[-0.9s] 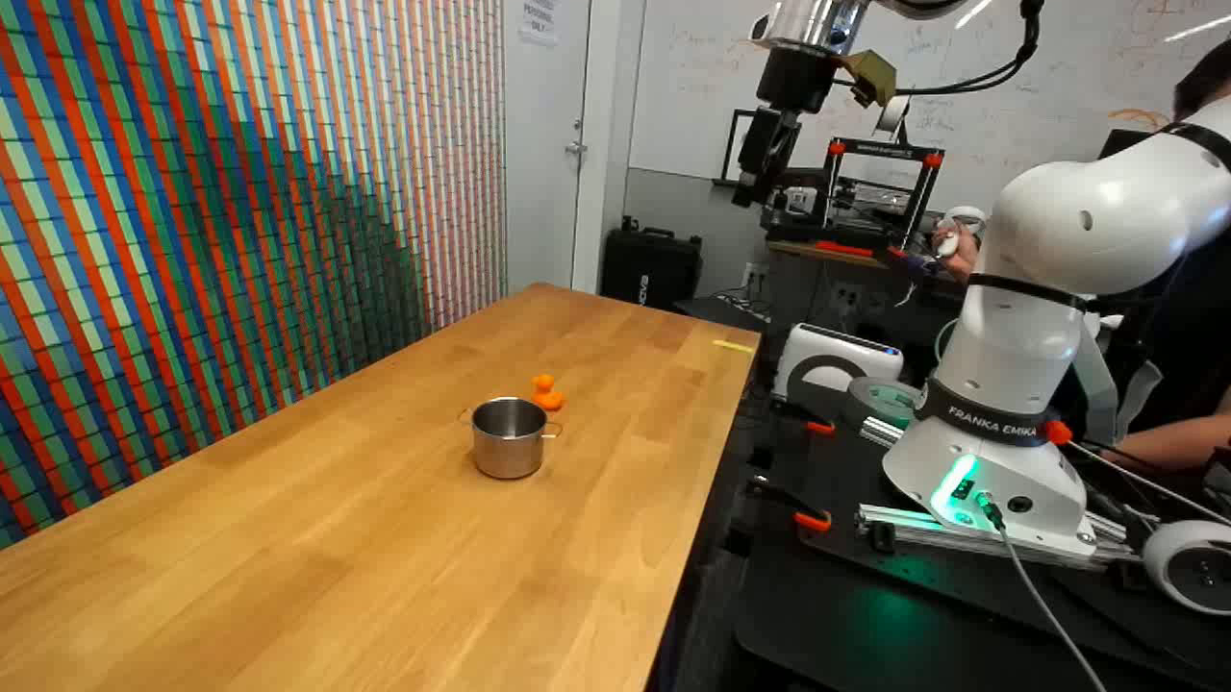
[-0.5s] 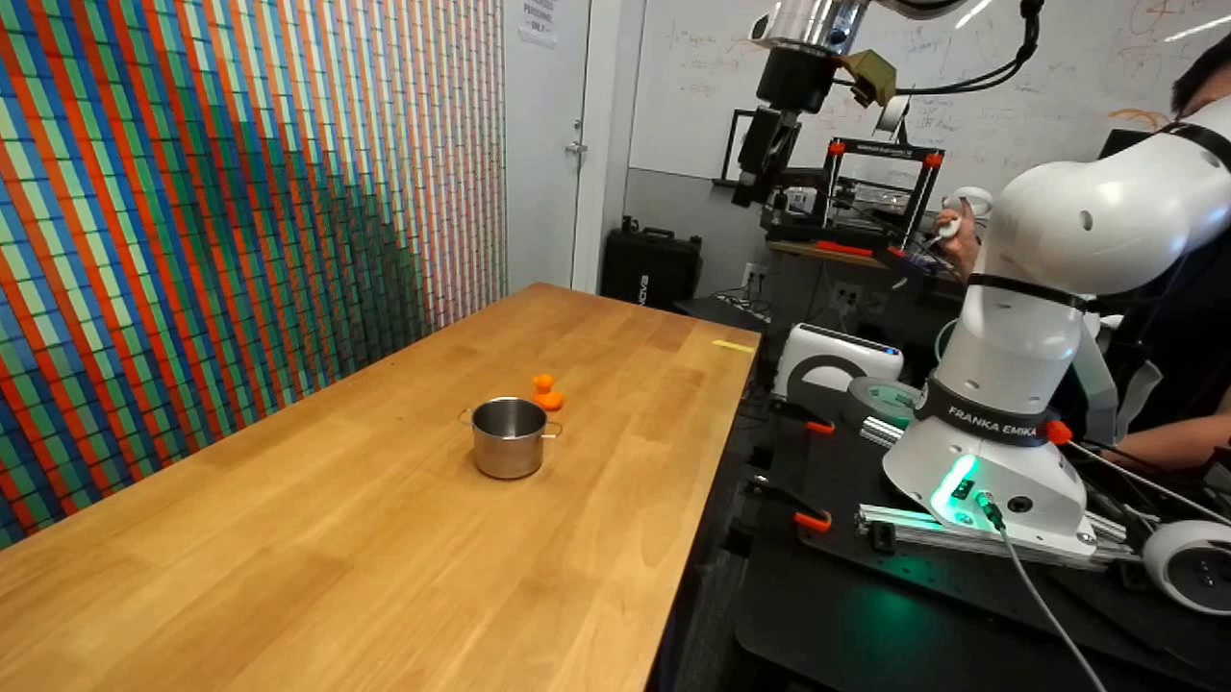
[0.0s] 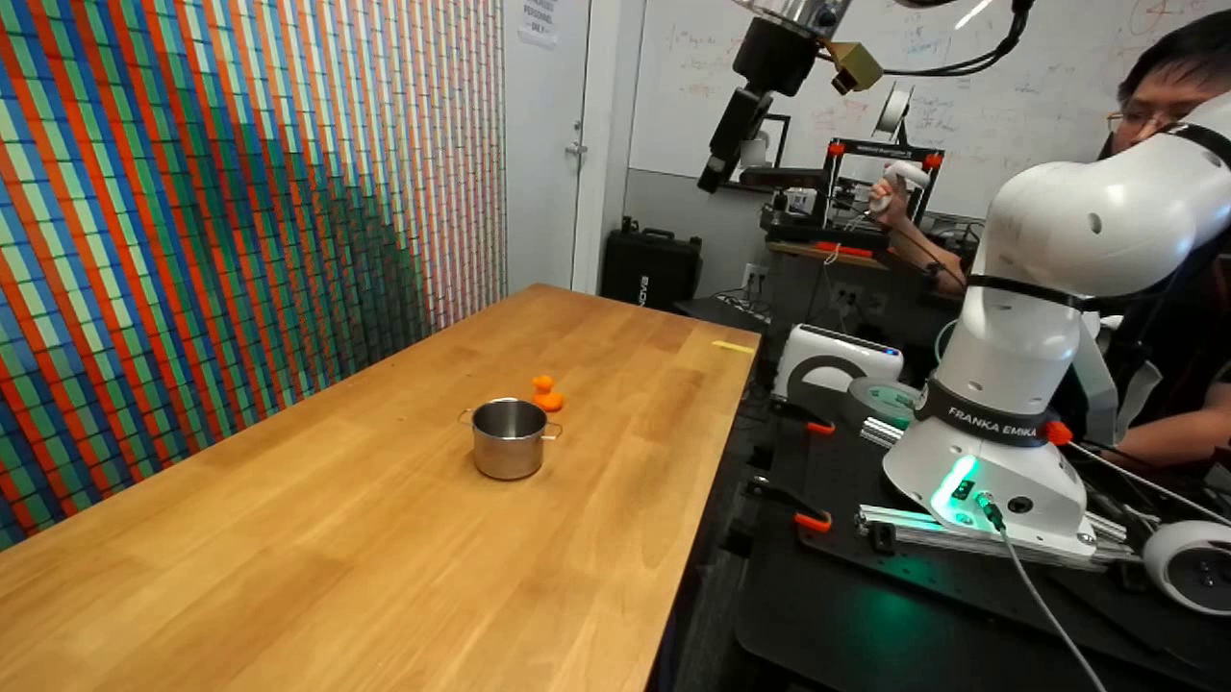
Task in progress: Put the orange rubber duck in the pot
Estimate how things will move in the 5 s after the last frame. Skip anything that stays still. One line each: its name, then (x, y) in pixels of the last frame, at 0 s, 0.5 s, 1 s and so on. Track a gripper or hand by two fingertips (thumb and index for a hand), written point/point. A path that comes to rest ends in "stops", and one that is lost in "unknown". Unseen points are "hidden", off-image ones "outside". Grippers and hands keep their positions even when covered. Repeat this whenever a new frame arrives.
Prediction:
orange rubber duck: (546, 394) (546, 394) (546, 394) (546, 394) (546, 394) (549, 393) (549, 390) (535, 386) (510, 367) (511, 437) (508, 446)
black robot gripper: (704, 190)/(723, 185) (619, 241)/(633, 231) (588, 302)/(611, 285) (556, 355)/(587, 332) (528, 393)/(563, 365) (528, 405)/(560, 384) (529, 404)/(556, 386) (513, 400)/(543, 383) (492, 383)/(519, 367) (482, 413)/(514, 392) (475, 383)/(517, 354)
operator's hand: (898, 175)/(875, 186) (841, 198)/(821, 210) (804, 233)/(786, 240) (777, 245)/(761, 251) (768, 257)/(751, 266) (773, 264)/(756, 273) (786, 256)/(769, 267) (806, 232)/(787, 239) (808, 221)/(787, 221) (806, 215)/(783, 219) (831, 179)/(812, 194)

